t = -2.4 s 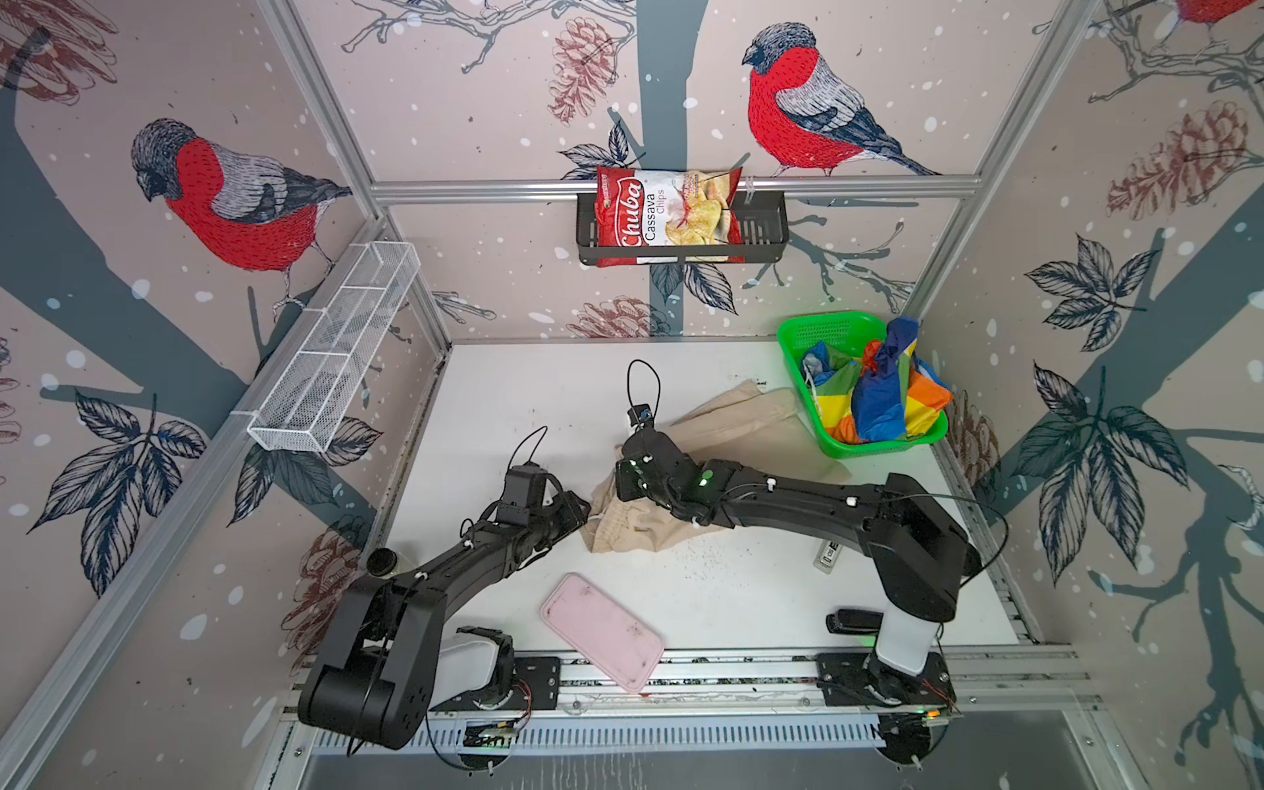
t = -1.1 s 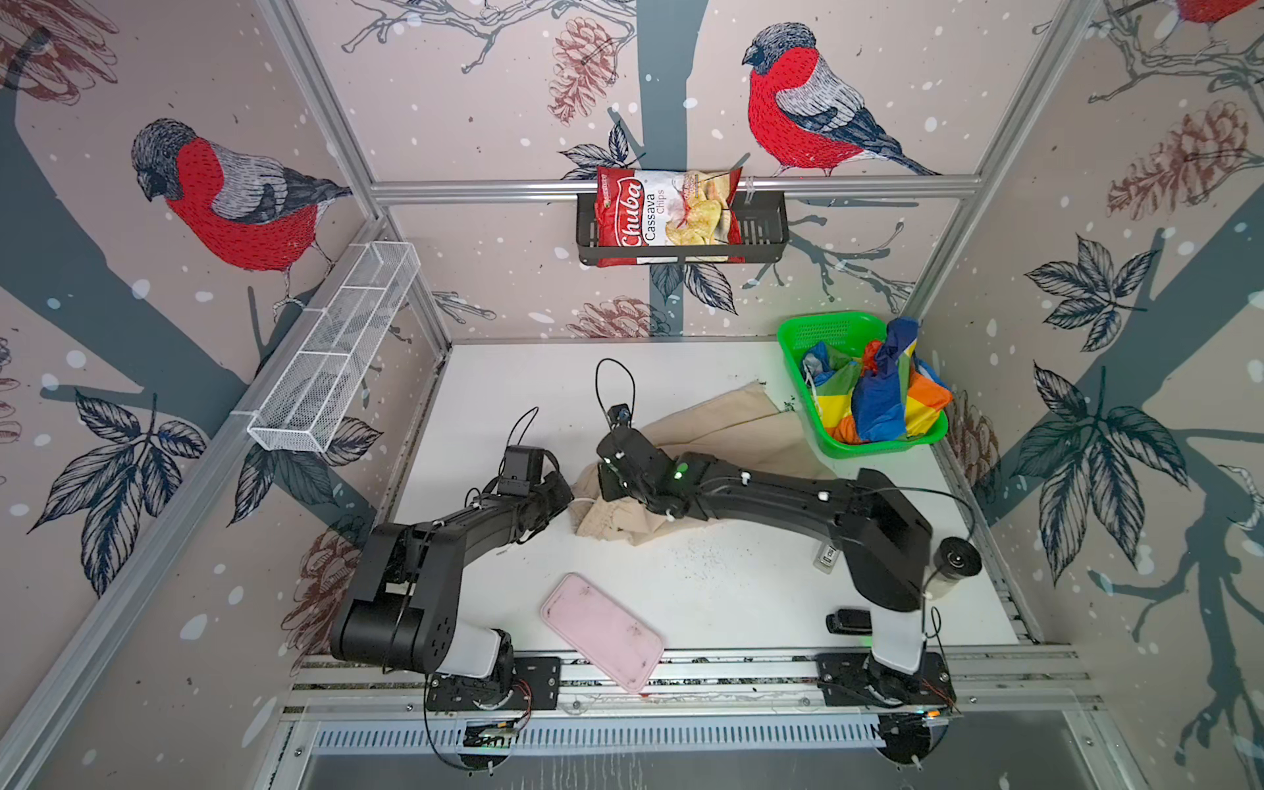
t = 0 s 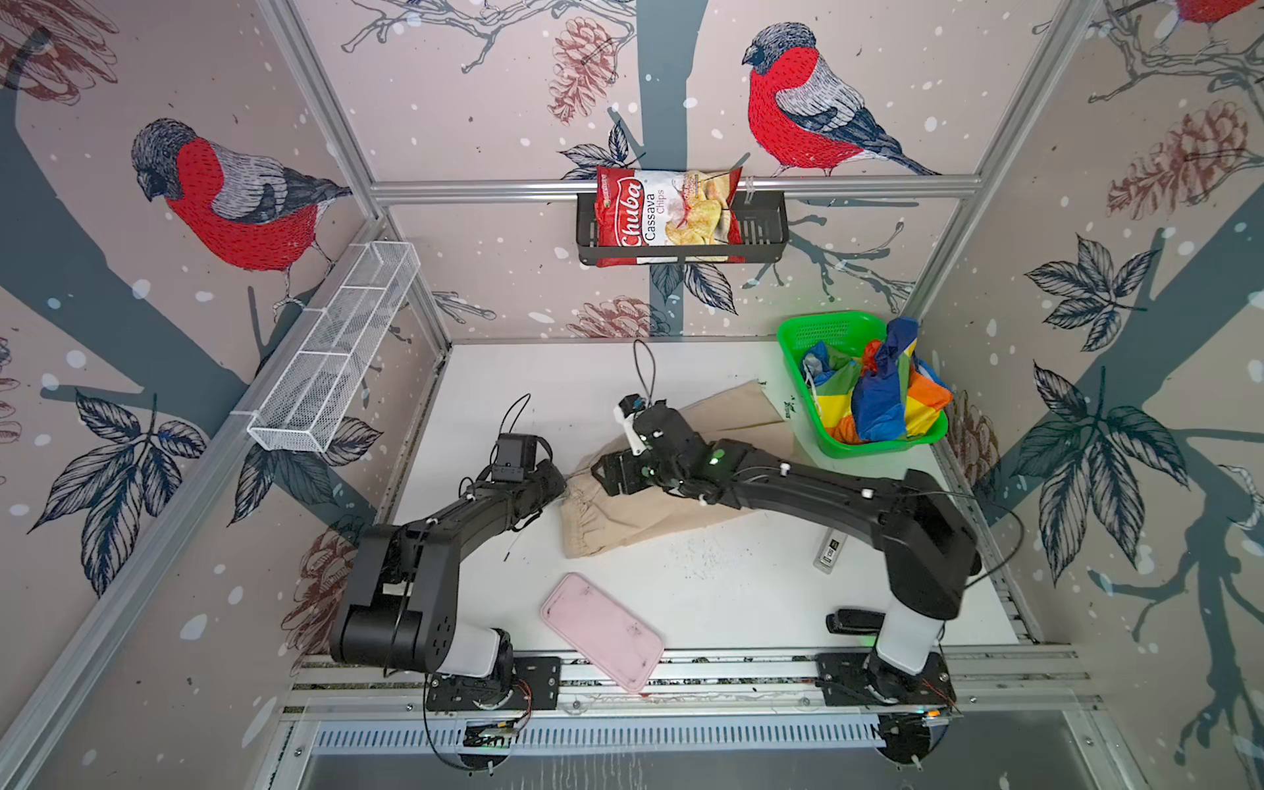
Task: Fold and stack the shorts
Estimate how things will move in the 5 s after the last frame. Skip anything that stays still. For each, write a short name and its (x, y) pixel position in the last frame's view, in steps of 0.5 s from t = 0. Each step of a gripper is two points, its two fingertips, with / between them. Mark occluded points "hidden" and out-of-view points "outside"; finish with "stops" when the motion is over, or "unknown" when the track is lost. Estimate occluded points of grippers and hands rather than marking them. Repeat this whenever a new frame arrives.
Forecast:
robot's left gripper: (549, 487)/(559, 480) (561, 464)/(574, 457) (568, 496)/(579, 490) (563, 499)/(571, 494) (566, 491)/(574, 488) (568, 488)/(575, 485) (568, 489)/(574, 486) (568, 488)/(574, 485) (570, 488)/(576, 485) (566, 496)/(573, 493) (546, 488)/(550, 486)
robot's right gripper: (593, 471)/(629, 459) (738, 463)/(773, 469) (761, 446)/(796, 453) (768, 415)/(769, 415) (756, 379)/(763, 381) (753, 396)/(781, 404) (748, 421)/(773, 427) (753, 411)/(754, 411) (772, 382)/(773, 382) (753, 368)/(754, 369) (732, 370)/(754, 374)

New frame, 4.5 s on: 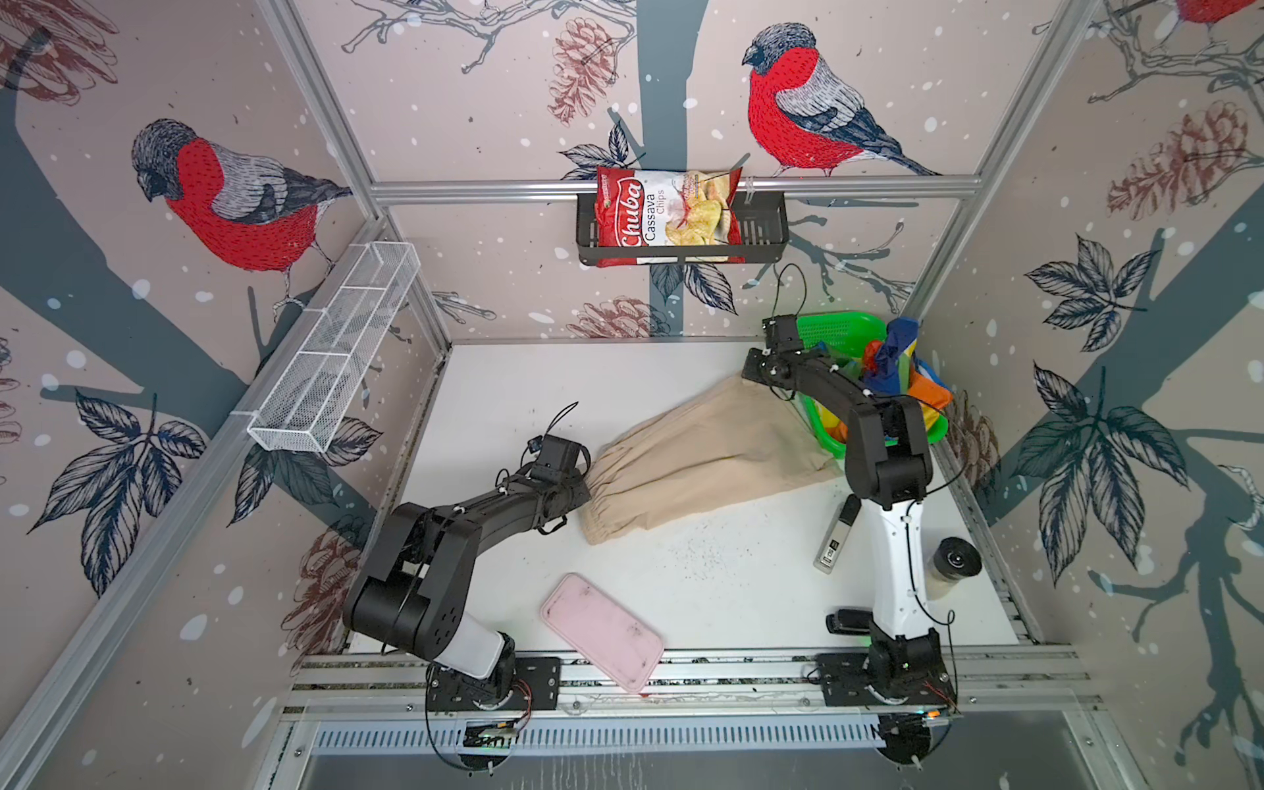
beige shorts: (711, 460) (711, 460) (708, 458) (692, 451) (656, 440) (651, 440) (654, 438) (656, 437) (664, 443) (668, 444) (648, 442)
robot's left gripper: (566, 496)/(573, 493) (546, 488)/(550, 486) (561, 492)/(584, 481) (585, 493)/(588, 492) (511, 473)/(523, 463) (536, 479)/(553, 468) (551, 496)/(565, 488) (547, 490)/(561, 482) (548, 484)/(561, 477) (547, 474)/(569, 460) (483, 475)/(507, 451)
robot's right gripper: (753, 368)/(754, 369) (732, 370)/(754, 374) (751, 421)/(784, 426) (737, 462)/(768, 466) (676, 457)/(707, 461) (731, 441)/(752, 446) (725, 451)/(740, 455) (755, 450)/(756, 450) (758, 487)/(759, 487) (771, 454)/(799, 463) (614, 449)/(658, 427)

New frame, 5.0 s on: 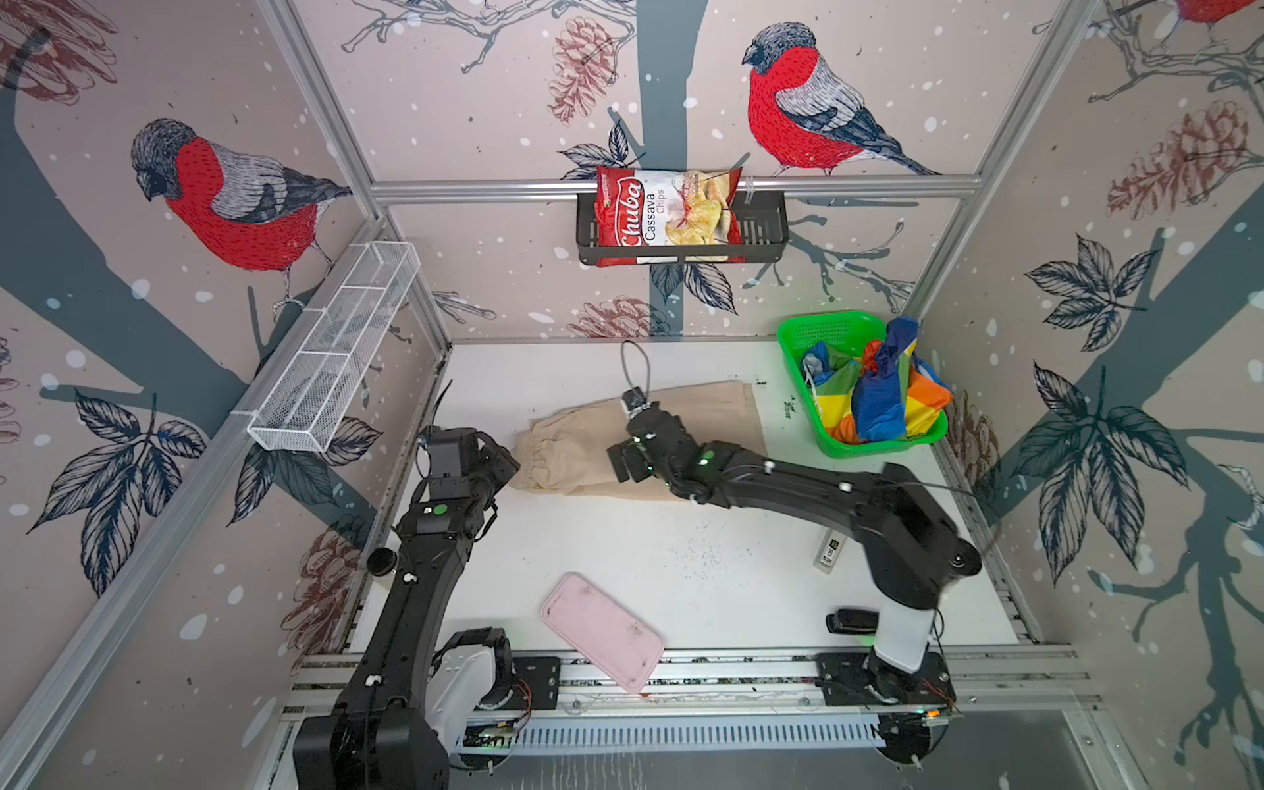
robot's left gripper: (483, 475)/(507, 451) (486, 503)/(507, 480) (495, 497)/(515, 473) (505, 511)/(518, 484) (513, 513)/(526, 485) (530, 502)/(547, 473) (557, 482)/(557, 481) (540, 450)/(543, 448) (538, 423)/(541, 421) (552, 404)/(555, 402) (559, 382)/(562, 380)
robot's right gripper: (614, 449)/(658, 427) (629, 490)/(665, 472) (609, 483)/(647, 455) (541, 514)/(569, 474) (555, 493)/(561, 487) (568, 500)/(570, 498) (567, 507)/(569, 505) (631, 465)/(632, 465) (598, 480)/(599, 480) (632, 466)/(637, 465) (691, 505)/(692, 505)

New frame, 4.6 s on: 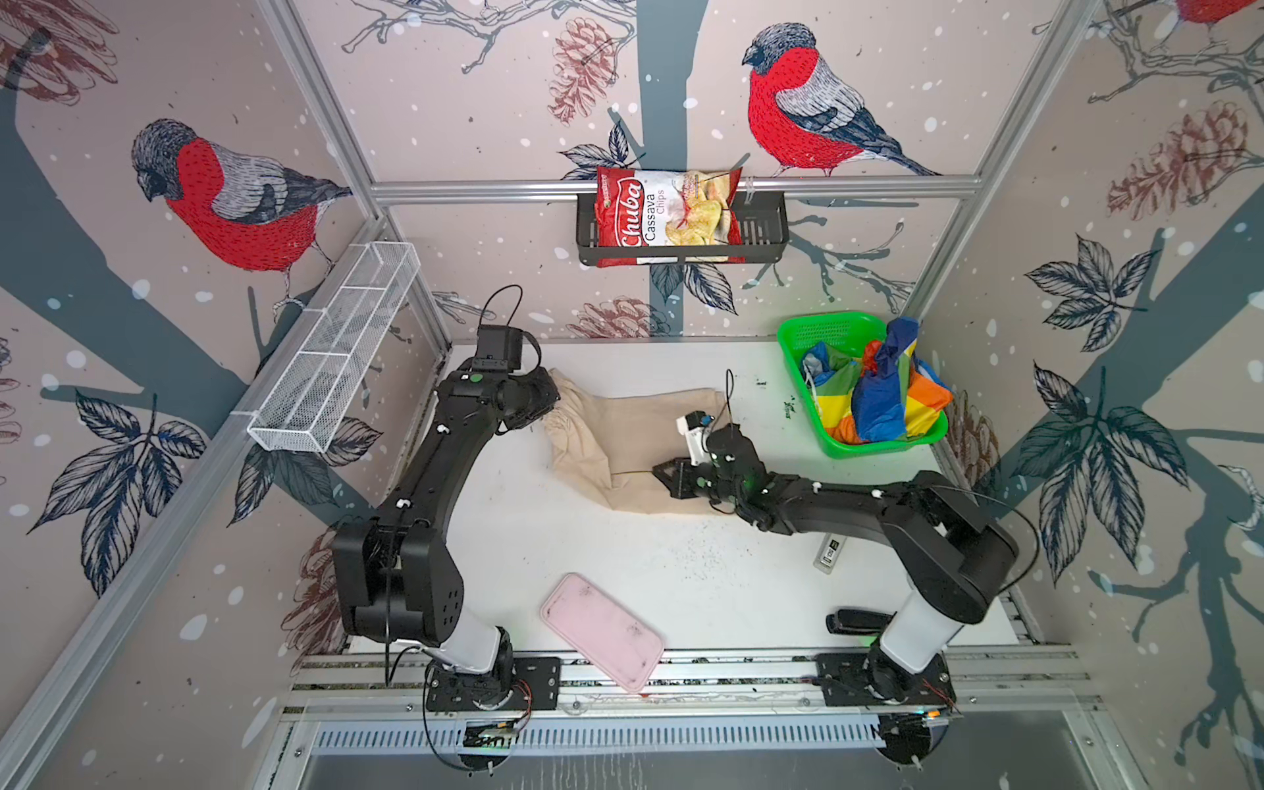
beige shorts: (638, 450) (644, 452) (651, 455) (656, 456) (655, 454) (654, 448) (652, 452) (652, 452) (655, 450) (662, 448) (669, 446)
robot's left gripper: (550, 401)/(553, 399) (576, 379)/(579, 378) (653, 414)/(657, 414) (658, 433)/(661, 433) (660, 428)/(664, 428) (683, 452)/(710, 450) (658, 410)/(690, 402) (603, 466)/(621, 459) (601, 487)/(609, 484) (608, 493)/(615, 491) (617, 494)/(621, 492)
robot's right gripper: (653, 470)/(658, 470) (682, 505)/(683, 505) (690, 508)/(690, 508) (718, 493)/(719, 493) (718, 507)/(719, 507) (709, 504)/(710, 504) (713, 471)/(715, 471) (669, 420)/(684, 421) (660, 413)/(679, 417) (654, 412)/(659, 413) (706, 395)/(708, 396)

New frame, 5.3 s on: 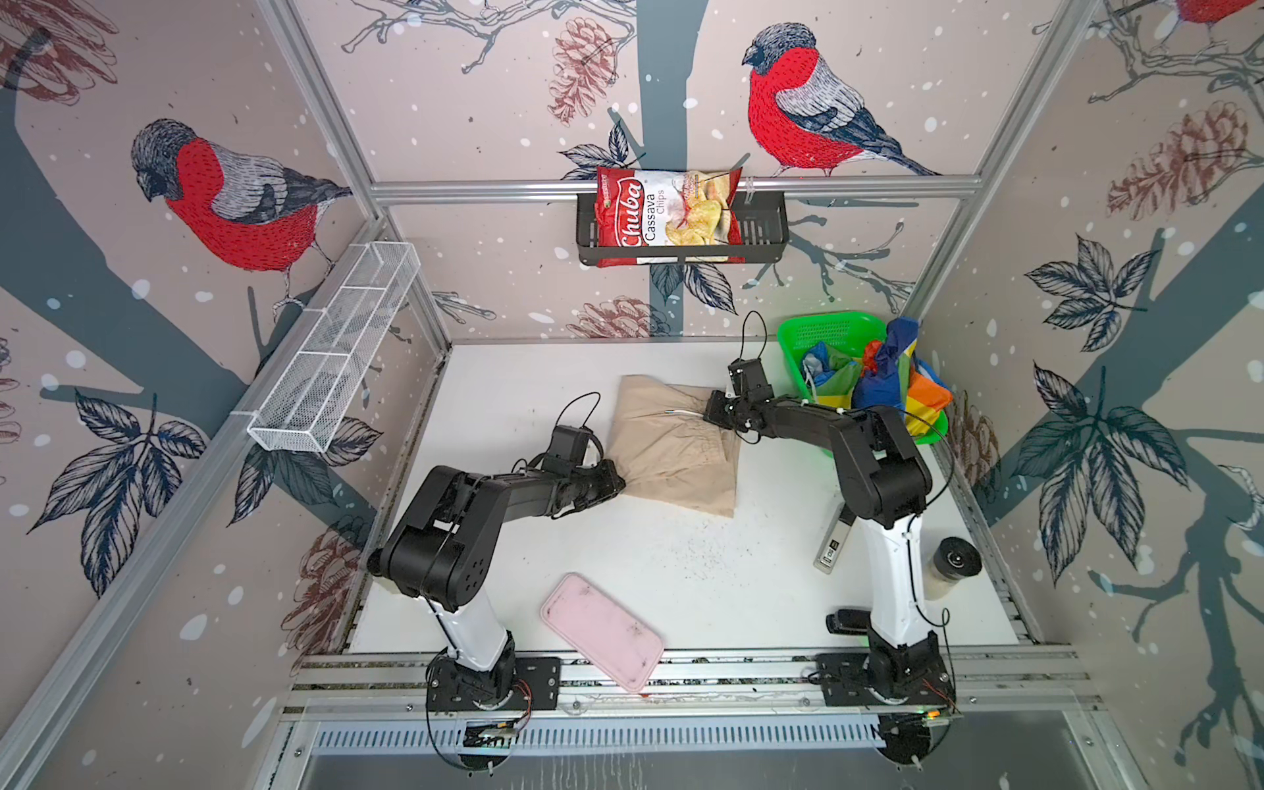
beige shorts: (673, 444) (673, 447) (673, 448) (672, 448) (670, 455) (671, 453) (591, 414) (531, 400) (500, 400) stops
robot's left gripper: (620, 493)/(623, 491) (605, 501)/(632, 489) (569, 469)/(594, 455) (573, 464)/(599, 444) (595, 454)/(615, 436) (619, 442)/(621, 441) (532, 394)/(533, 393) (477, 396)/(478, 395) (430, 401)/(434, 399) (432, 400)/(451, 387) (543, 357)/(567, 344)
robot's right gripper: (707, 411)/(708, 411) (716, 357)/(733, 362) (653, 387)/(673, 386) (617, 494)/(633, 490) (636, 503)/(650, 498) (712, 445)/(726, 444) (757, 452)/(772, 454) (750, 458)/(765, 461) (744, 454)/(760, 458) (773, 399)/(805, 408) (868, 357)/(917, 384)

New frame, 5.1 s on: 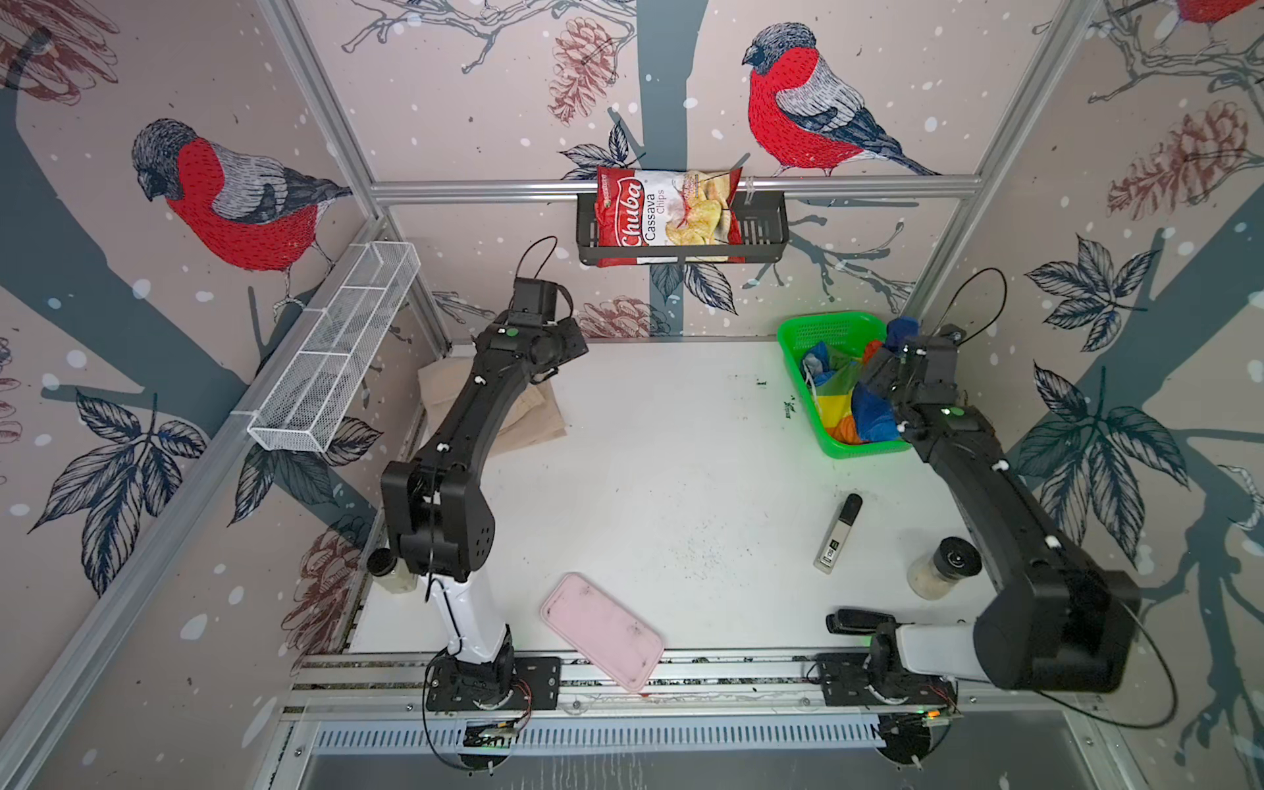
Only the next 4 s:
robot's left gripper: (556, 351)/(581, 340) (520, 432)/(566, 416) (525, 444)/(566, 426) (538, 447)/(578, 428) (539, 451)/(579, 433) (543, 454)/(582, 436) (547, 452)/(584, 433) (534, 449)/(574, 429) (532, 440)/(572, 420)
robot's right gripper: (877, 360)/(925, 388) (878, 391)/(916, 413) (886, 324)/(887, 325) (867, 244)/(900, 255) (864, 374)/(913, 394) (885, 389)/(886, 390) (919, 248)/(922, 249) (881, 326)/(939, 348) (884, 416)/(920, 434)

